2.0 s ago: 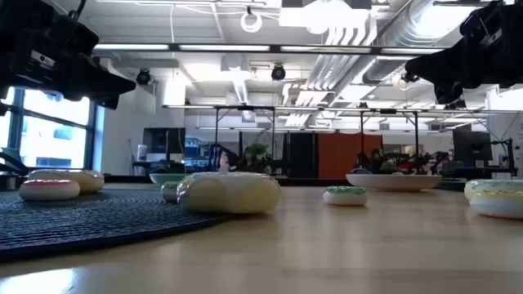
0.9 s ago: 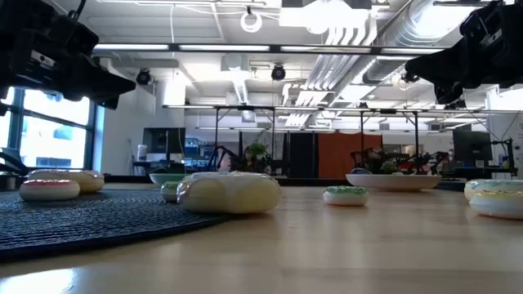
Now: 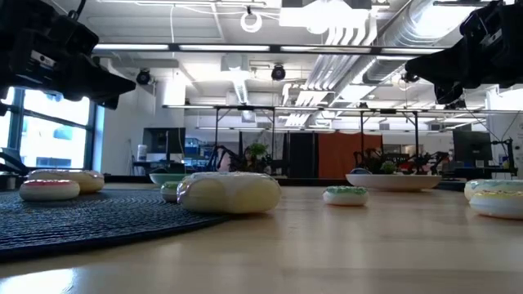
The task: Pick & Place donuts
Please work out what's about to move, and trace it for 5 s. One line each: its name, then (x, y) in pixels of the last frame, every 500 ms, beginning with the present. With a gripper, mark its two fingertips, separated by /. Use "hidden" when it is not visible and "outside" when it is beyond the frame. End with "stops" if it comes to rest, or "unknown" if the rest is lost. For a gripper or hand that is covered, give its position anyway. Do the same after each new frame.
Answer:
robot's left gripper: (131, 87)/(131, 87) (131, 87)/(131, 87) (131, 87)/(131, 87) (131, 87)/(131, 87) (131, 87)/(131, 87) (131, 87)/(131, 87) (139, 85)/(139, 85) (148, 72)/(148, 72) (148, 55)/(148, 55) (149, 53)/(145, 46) (149, 56)/(146, 49)
robot's right gripper: (407, 67)/(406, 69) (407, 67)/(406, 69) (407, 67)/(406, 69) (407, 67)/(406, 69) (407, 49)/(406, 50) (410, 28)/(409, 30) (398, 25)/(396, 33) (369, 28)/(366, 35) (362, 57)/(363, 60) (362, 52)/(362, 57) (359, 62)/(359, 68)

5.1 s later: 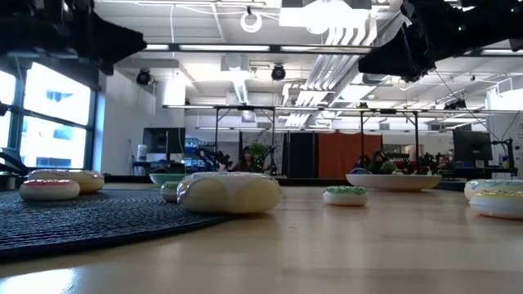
large pink-iced donut: (66, 181) (66, 181) (66, 181) (66, 181) (66, 181) (66, 181) (66, 181) (66, 181) (66, 181) (81, 174) (108, 170)
large white-iced donut: (229, 193) (229, 193) (229, 193) (229, 193) (229, 193) (229, 193) (229, 193) (229, 193) (229, 193) (236, 193) (242, 194)
robot's left gripper: (148, 46)/(144, 38) (128, 76)/(122, 70) (126, 114)/(121, 108) (105, 166)/(99, 161) (119, 154)/(115, 149) (95, 139)/(90, 135) (78, 155)/(69, 152) (87, 166)/(82, 165) (84, 171)/(77, 170) (71, 184)/(68, 184) (149, 134)/(149, 134)
robot's right gripper: (357, 66)/(357, 71) (353, 80)/(353, 81) stops

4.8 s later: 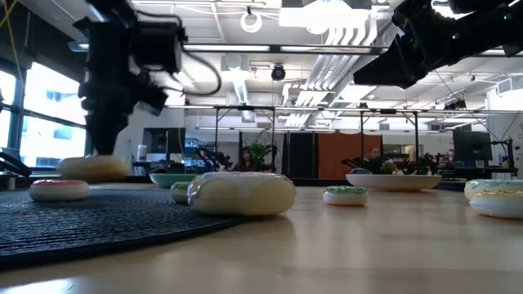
large pink-iced donut: (92, 169) (133, 172) (173, 175) (188, 176) stops
large white-iced donut: (242, 194) (242, 194) (242, 194) (242, 194) (242, 194) (242, 194) (242, 194) (242, 194) (245, 187) (251, 170) (253, 143)
robot's left gripper: (105, 163)/(105, 163) (197, 115)/(197, 115) (188, 166)/(188, 166) (181, 177)/(185, 178) (179, 156)/(184, 158) (201, 140)/(205, 137) (246, 82)/(241, 70) (253, 132)/(250, 119) (243, 164)/(238, 153) (238, 201)/(237, 198) (265, 141)/(266, 140)
robot's right gripper: (353, 78)/(353, 82) (353, 78)/(353, 82) (353, 77)/(353, 81) (353, 77)/(353, 81) (356, 53)/(351, 61) (332, 55)/(325, 64) (334, 58)/(330, 64) (343, 57)/(340, 63) stops

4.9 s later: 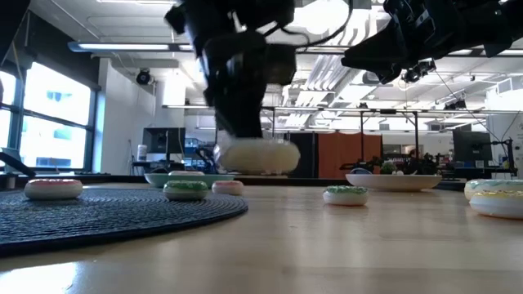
large white-iced donut: (257, 156) (240, 90) (210, 144) (210, 157) (209, 171) stops
large blue-iced donut: (500, 192) (500, 192) (500, 192) (500, 192) (500, 192) (500, 192) (500, 192) (500, 192) (500, 192) (490, 186) (436, 154)
robot's left gripper: (259, 158)/(259, 157) (240, 94)/(240, 94) (209, 144)/(211, 143) (207, 177)/(211, 176) (200, 166)/(206, 169) (200, 139)/(206, 137) (215, 65)/(217, 55) (223, 49)/(221, 33) stops
robot's right gripper: (344, 57)/(340, 63) (346, 65)/(343, 72) (345, 62)/(342, 69) (345, 61)/(342, 68) (345, 61)/(342, 68) (345, 66)/(342, 71) (354, 65)/(349, 71) (419, 83)/(413, 92) (508, 168)/(491, 169) (515, 184)/(498, 184) (518, 207)/(512, 205)

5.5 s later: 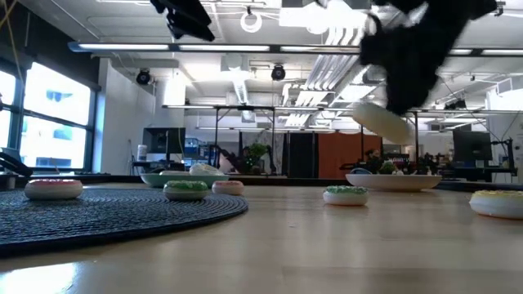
large blue-iced donut: (383, 123) (223, 70) (182, 141) (180, 152) (183, 157) (183, 156) (180, 153) (179, 152) (182, 155) (177, 161) (177, 163)
robot's left gripper: (213, 40)/(210, 24) (192, 1)/outside outside (188, 3)/outside (187, 4)/outside (187, 2)/outside (148, 68)/(155, 65) (154, 111)/(162, 104) (164, 150)/(172, 144) (153, 158)/(163, 153) (146, 161)/(157, 156)
robot's right gripper: (374, 131)/(374, 132) (214, 83)/(215, 83) (183, 141)/(185, 141) (193, 154)/(196, 154) (183, 157)/(192, 157) (185, 157)/(197, 154) (182, 153)/(192, 151) (180, 153)/(191, 151) (180, 150)/(191, 149) (181, 156)/(192, 154) (187, 163)/(198, 161)

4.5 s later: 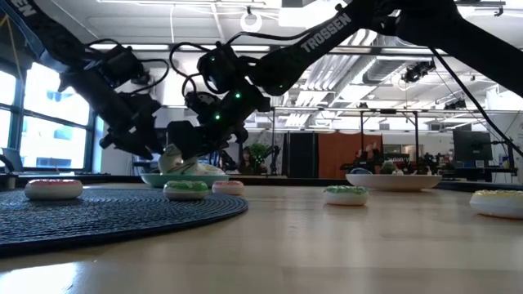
large blue-iced donut: (177, 161) (177, 163) (174, 166) (171, 168) (171, 168) (171, 168) (175, 168) (176, 170) stops
robot's left gripper: (153, 158)/(163, 153) (146, 161)/(157, 156) (144, 159)/(156, 154) (150, 155)/(160, 149) (158, 149)/(167, 142) (168, 147)/(168, 139) (156, 164)/(156, 164) (171, 141)/(176, 140) (190, 108)/(191, 100) (196, 74)/(194, 58) (194, 90)/(195, 77)
robot's right gripper: (181, 156)/(192, 154) (187, 163)/(198, 161) (192, 134)/(201, 135) (167, 136)/(172, 138) (170, 148)/(170, 148) (178, 152)/(178, 153) (192, 126)/(192, 126) (222, 42)/(222, 42) (279, 1)/(279, 1) (325, 45)/(325, 45) (316, 51)/(315, 54)

